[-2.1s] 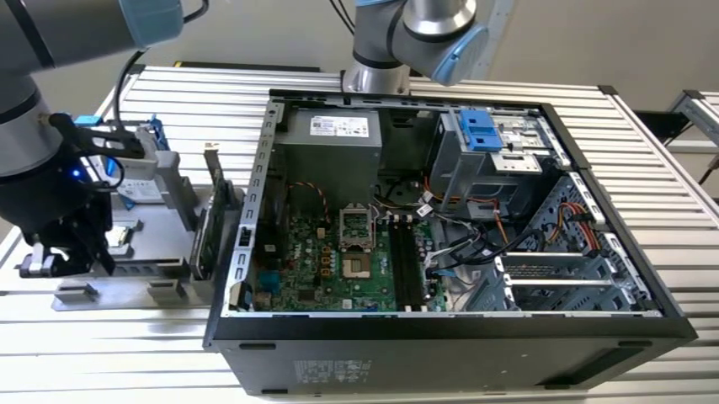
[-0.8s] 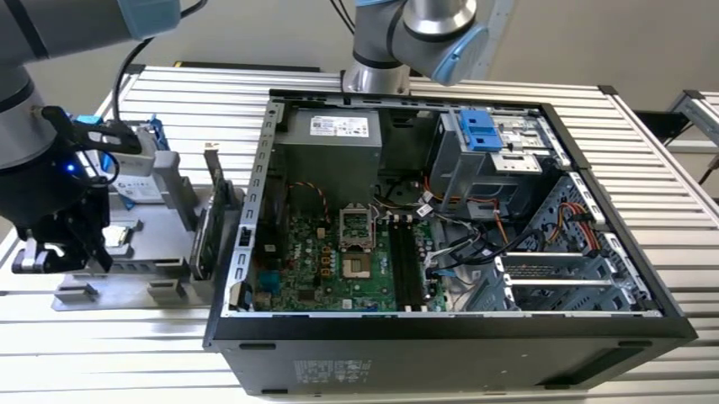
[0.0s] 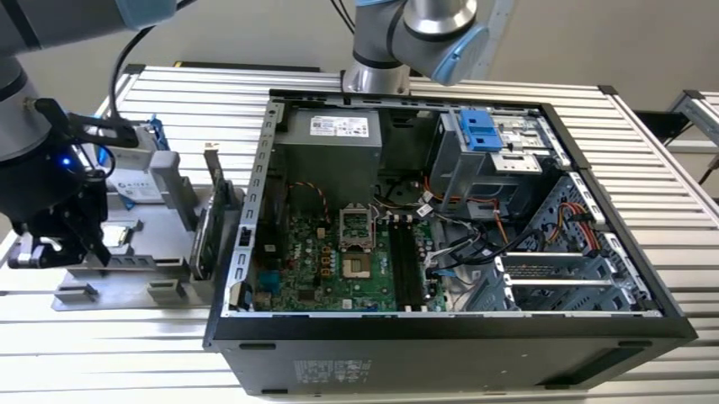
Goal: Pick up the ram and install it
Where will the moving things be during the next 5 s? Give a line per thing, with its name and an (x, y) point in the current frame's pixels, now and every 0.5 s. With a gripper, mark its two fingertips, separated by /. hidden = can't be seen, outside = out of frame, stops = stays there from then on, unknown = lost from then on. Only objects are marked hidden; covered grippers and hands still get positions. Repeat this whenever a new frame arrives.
RAM stick: (93, 261) (92, 260) (91, 259) (90, 258) (89, 256) (88, 255) (87, 253) stops
gripper: (99, 261)/(99, 261) (96, 259)/(96, 259) (96, 258)/(96, 258) (95, 257)/(95, 257) (94, 256)/(94, 256) (93, 255)/(93, 255) (91, 253)/(91, 253) stops

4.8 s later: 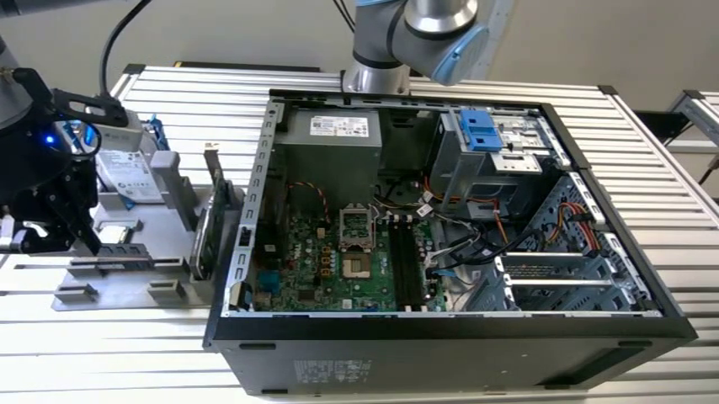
RAM stick: (84, 250) (83, 249) (82, 247) (80, 245) (79, 242) (76, 238) (73, 234) (69, 229) (64, 223) (59, 217) (54, 211)
gripper: (89, 250)/(89, 250) (88, 249)/(88, 249) (86, 247)/(86, 247) (84, 244)/(84, 244) (82, 241)/(82, 241) (79, 237)/(79, 237) (75, 233)/(75, 233) (71, 228)/(71, 228) (67, 221)/(67, 221) (62, 215)/(62, 215) (57, 209)/(57, 209)

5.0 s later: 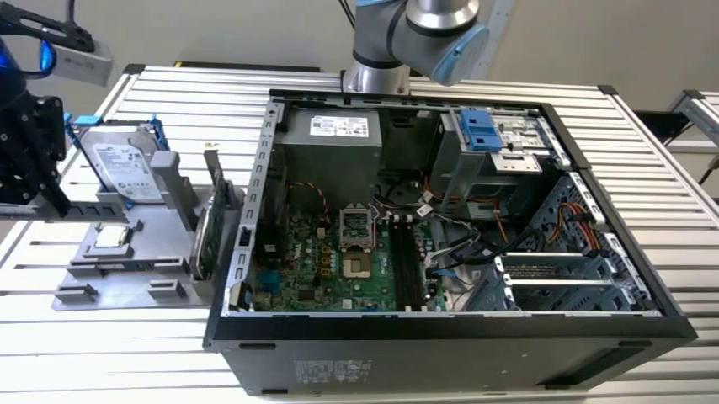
RAM stick: (54, 211) (49, 204) (44, 197) (37, 190) (31, 183) (27, 178) (24, 174) (27, 174) (30, 174) (38, 174) (45, 174)
gripper: (57, 209)/(57, 209) (52, 202)/(52, 202) (46, 193)/(46, 193) (43, 187)/(43, 187) (38, 181)/(38, 181) (34, 175)/(34, 175) (32, 173)/(32, 173) (32, 173)/(32, 173) (37, 173)/(37, 173) (43, 173)/(43, 173) (52, 172)/(52, 172)

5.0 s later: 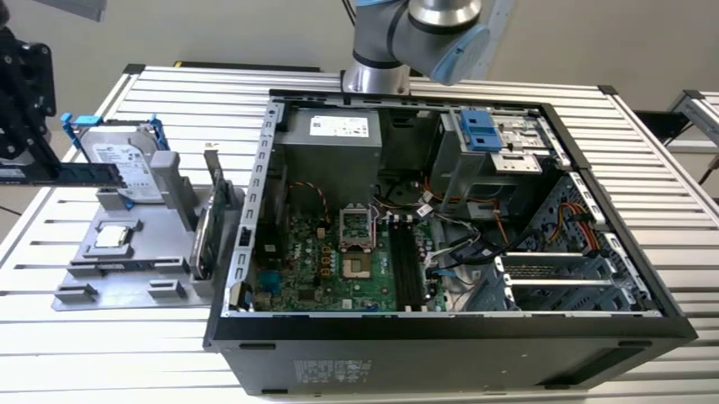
RAM stick: (45, 174) (54, 171) (63, 168) (72, 165) (78, 165) (85, 165) (91, 165) (97, 165) (104, 166) (110, 166) (116, 166)
gripper: (52, 172)/(52, 172) (62, 169)/(62, 169) (73, 165)/(73, 165) (81, 164)/(81, 164) (89, 164)/(89, 164) (95, 164)/(95, 164) (101, 164)/(101, 164) (108, 164)/(108, 164) (115, 164)/(115, 164) (121, 164)/(121, 164) (127, 165)/(127, 165)

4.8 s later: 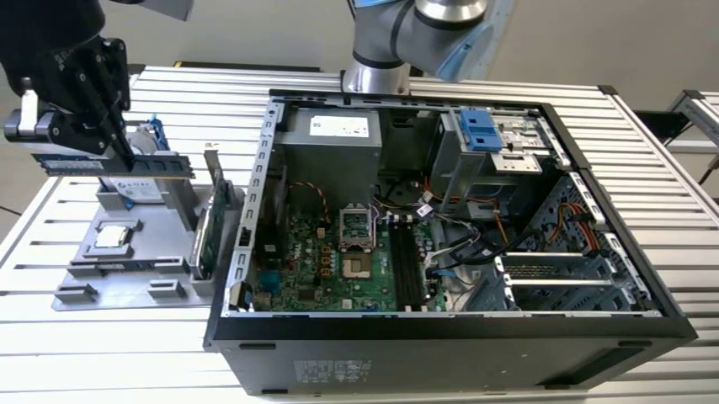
RAM stick: (113, 166) (119, 166) (125, 166) (131, 166) (138, 166) (144, 166) (150, 166) (156, 166) (163, 166) (170, 167) (180, 167)
gripper: (124, 165)/(124, 165) (130, 165)/(130, 165) (136, 165)/(136, 165) (142, 165)/(142, 165) (149, 165)/(149, 165) (155, 165)/(155, 165) (161, 165)/(161, 165) (167, 165)/(167, 165) (174, 165)/(174, 165) (180, 166)/(180, 166) (192, 166)/(192, 166)

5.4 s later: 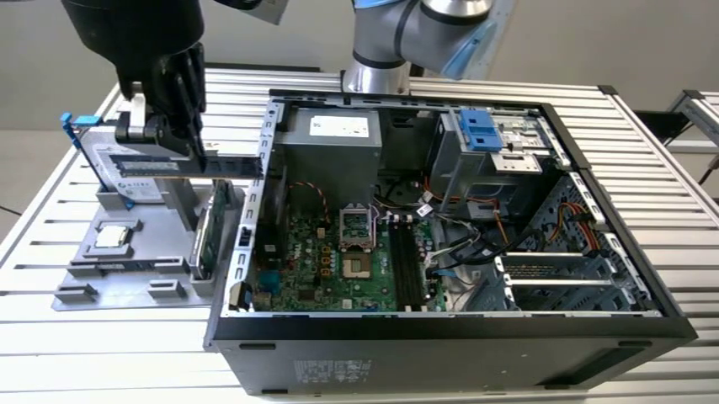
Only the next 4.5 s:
RAM stick: (188, 167) (194, 167) (201, 167) (207, 167) (213, 167) (219, 167) (226, 167) (234, 167) (241, 167) (247, 168)
gripper: (198, 166)/(198, 166) (205, 166)/(205, 166) (212, 166)/(212, 166) (219, 166)/(219, 166) (225, 166)/(225, 166) (231, 167)/(231, 167) (238, 167)/(238, 167) (244, 167)/(244, 167) (251, 167)/(251, 167) (257, 167)/(257, 167)

